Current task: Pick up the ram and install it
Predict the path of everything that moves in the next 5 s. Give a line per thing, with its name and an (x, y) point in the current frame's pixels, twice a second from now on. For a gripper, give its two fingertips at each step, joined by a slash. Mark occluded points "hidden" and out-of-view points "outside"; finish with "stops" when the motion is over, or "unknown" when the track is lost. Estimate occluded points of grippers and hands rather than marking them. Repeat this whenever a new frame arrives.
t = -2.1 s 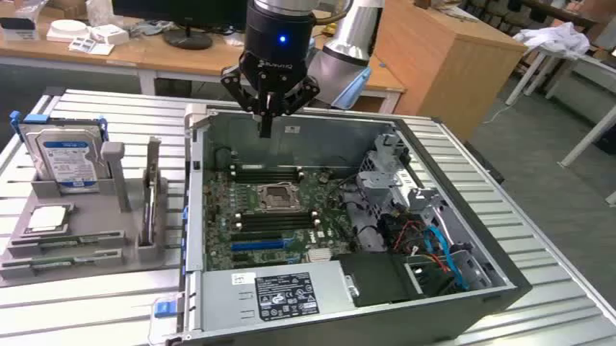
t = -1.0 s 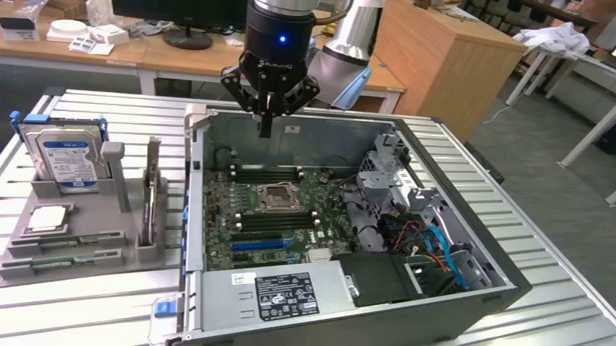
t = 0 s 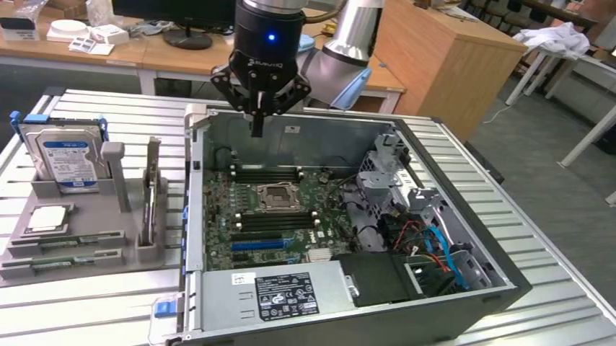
gripper: (256, 133)/(255, 133) (247, 133)/(247, 133) (237, 132)/(237, 132) (224, 132)/(224, 132) (212, 131)/(211, 131) (199, 130)/(198, 130) (185, 130)/(184, 130) (170, 129)/(170, 129) (155, 128)/(155, 128) (140, 128)/(139, 128) (125, 127)/(124, 127)

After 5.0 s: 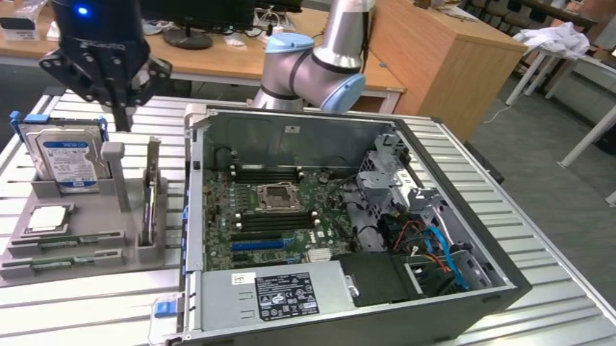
gripper: (125, 127)/(124, 127) (110, 126)/(109, 126) (95, 126)/(95, 126) (81, 125)/(81, 125) (69, 125)/(69, 125) (63, 125)/(63, 125) (63, 125)/(63, 125) (63, 125)/(62, 125) (62, 127)/(61, 127) (60, 130)/(59, 130) (58, 134)/(57, 133)

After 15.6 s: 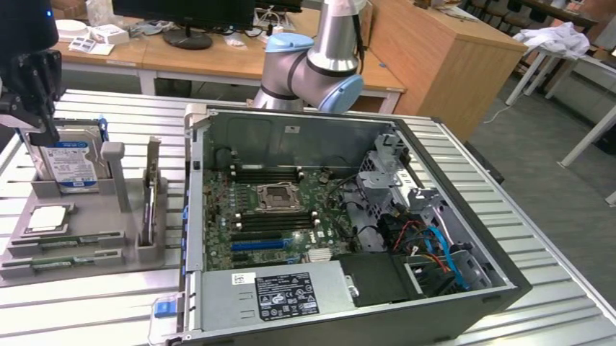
gripper: (48, 143)/(48, 143) (48, 143)/(47, 143) (48, 143)/(48, 143) (48, 143)/(48, 143) (48, 142)/(47, 145) (50, 138)/(45, 149) (51, 139)/(45, 149) (52, 142)/(47, 153) (54, 147)/(49, 157) (56, 152)/(51, 163) (57, 157)/(53, 168)

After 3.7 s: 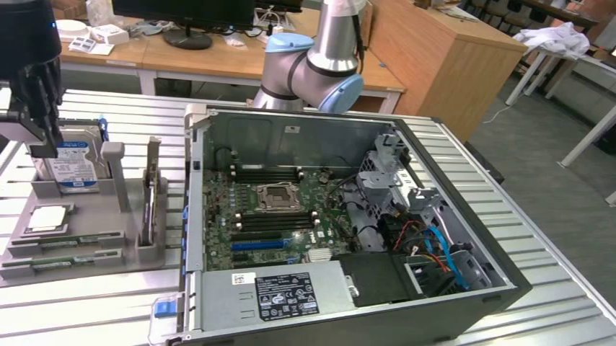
gripper: (53, 144)/(48, 155) (54, 149)/(49, 159) (56, 154)/(52, 165) (58, 159)/(53, 170) (60, 165)/(55, 175) (61, 170)/(57, 180) (63, 175)/(59, 186) (64, 180)/(60, 190) (66, 184)/(62, 195) (67, 189)/(63, 200) (68, 191)/(64, 202)

